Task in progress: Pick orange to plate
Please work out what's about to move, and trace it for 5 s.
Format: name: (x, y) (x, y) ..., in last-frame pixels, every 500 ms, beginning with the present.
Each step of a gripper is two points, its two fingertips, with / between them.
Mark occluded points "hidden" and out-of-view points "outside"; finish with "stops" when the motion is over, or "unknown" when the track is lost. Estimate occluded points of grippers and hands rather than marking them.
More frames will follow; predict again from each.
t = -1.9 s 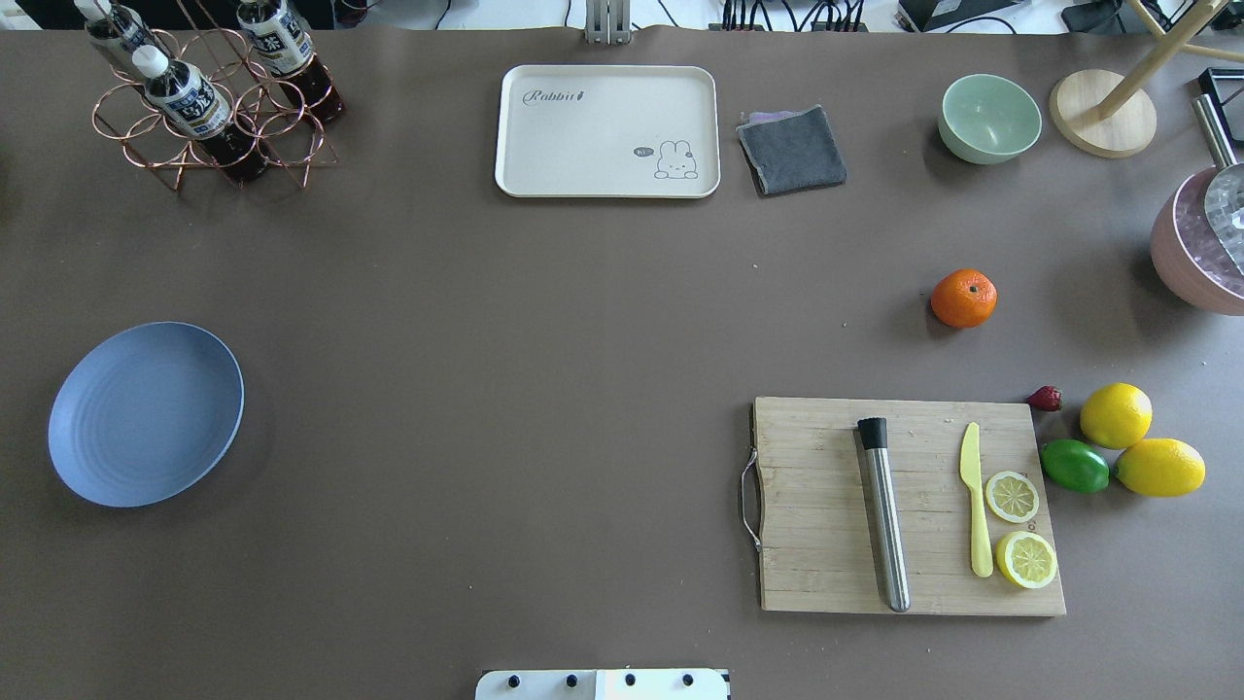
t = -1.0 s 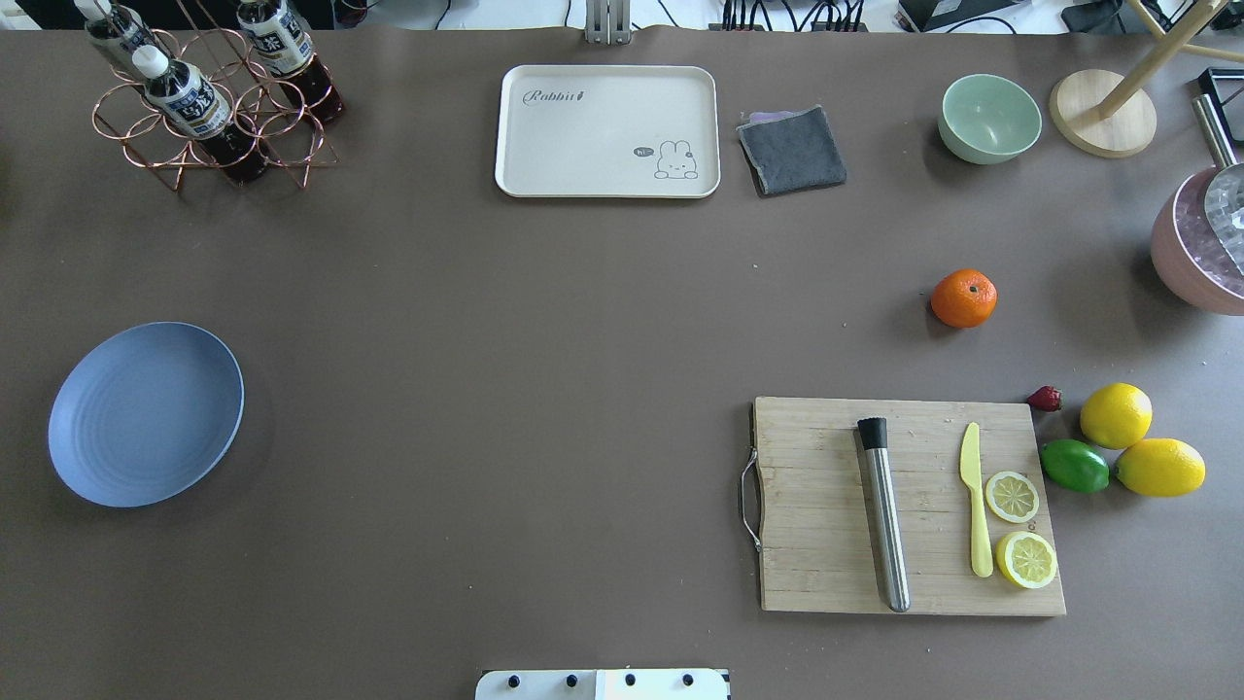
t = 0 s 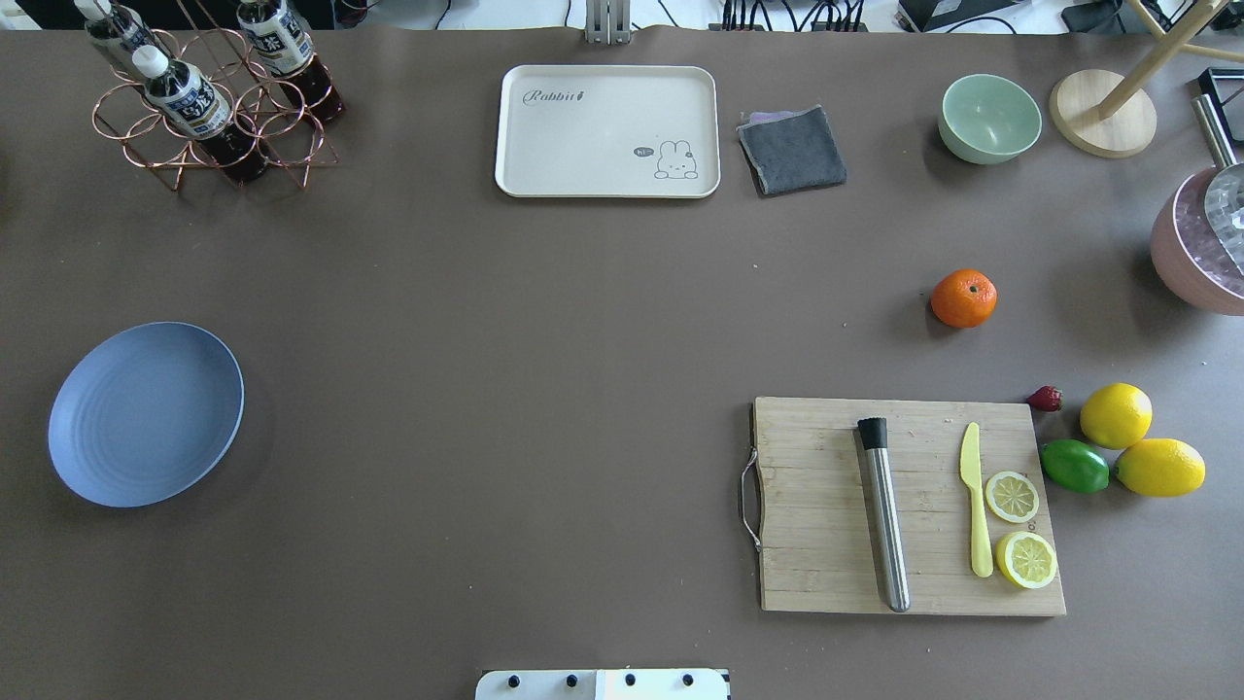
blue plate: (146, 414) (146, 414) (146, 414) (146, 414) (146, 414) (146, 414) (153, 416) (167, 401) (195, 351) (374, 300) (562, 327)
robot's left gripper: outside outside outside outside outside/(3, 333) (44, 376)/(97, 386) (68, 386)/(103, 394) (96, 392)/(97, 393) (125, 336)/(126, 337) (299, 287)/(301, 287) (478, 316)/(480, 316)
robot's right gripper: outside outside outside outside (1161, 271)/(1232, 265) (1140, 275)/(1210, 269) stops

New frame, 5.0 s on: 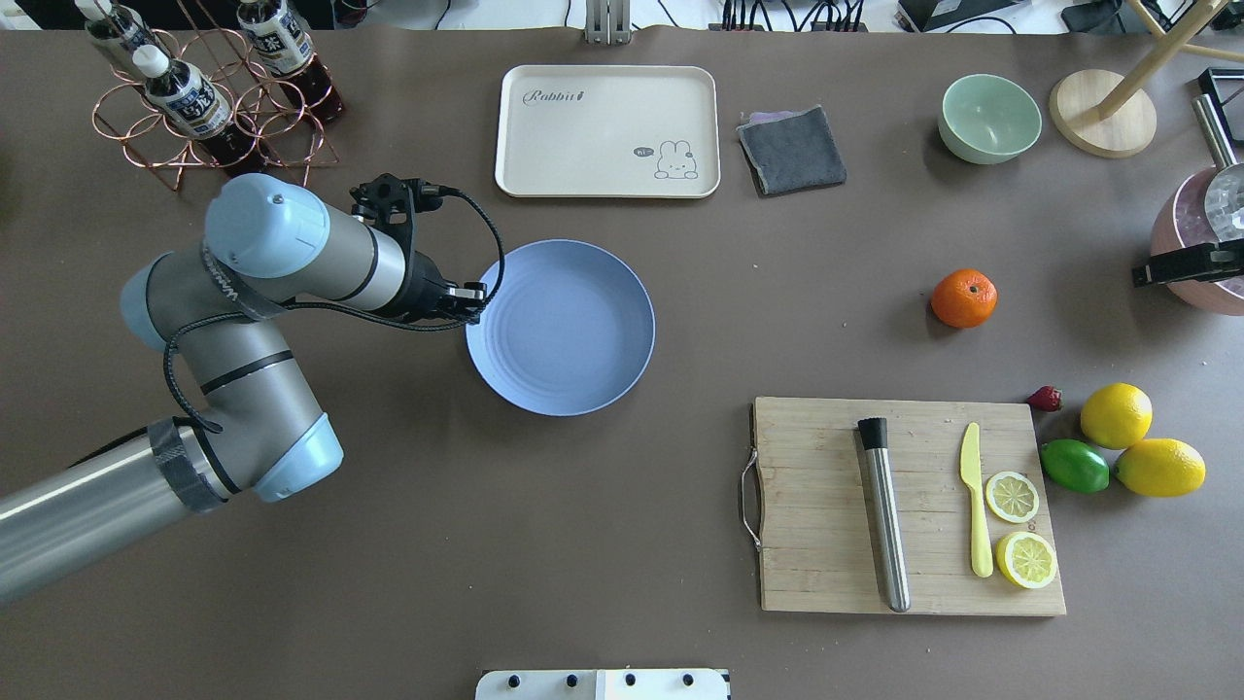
blue plate: (562, 327) (574, 334) (586, 341) (595, 346) stops
orange: (964, 297) (964, 297) (964, 297) (964, 297) (964, 297) (964, 297) (964, 297) (964, 297) (964, 297) (956, 297) (905, 278)
robot's left gripper: (478, 316)/(480, 316) (513, 335)/(515, 335) (415, 287)/(464, 282) (153, 256)/(214, 264) outside outside outside stops
robot's right gripper: (1138, 276)/(1207, 271) (1137, 275)/(1206, 270) (1109, 261)/(1177, 255) (1020, 244)/(1090, 241) (950, 245)/(1022, 239) (935, 258)/(1007, 248) (945, 272)/(1015, 264) (934, 289)/(1003, 282) (927, 296)/(994, 288) (924, 301)/(985, 295) (886, 281)/(941, 279)

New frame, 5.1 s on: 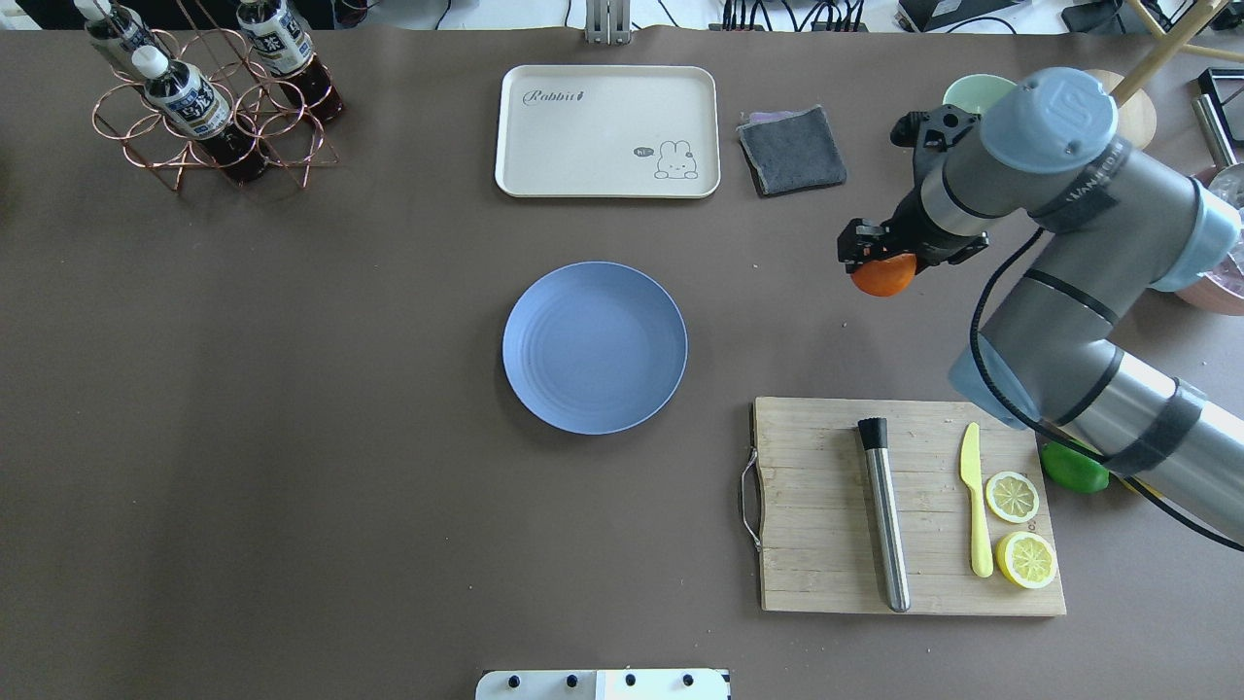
orange: (882, 268) (718, 282) (585, 331) stops
robot's right gripper: (851, 267)/(908, 268) (688, 266)/(746, 282) (564, 317)/(619, 333) (553, 332)/(607, 343) (560, 334)/(614, 341) (562, 316)/(631, 326) (628, 233)/(702, 241) (839, 173)/(919, 166) (1087, 190)/(1169, 166) outside outside

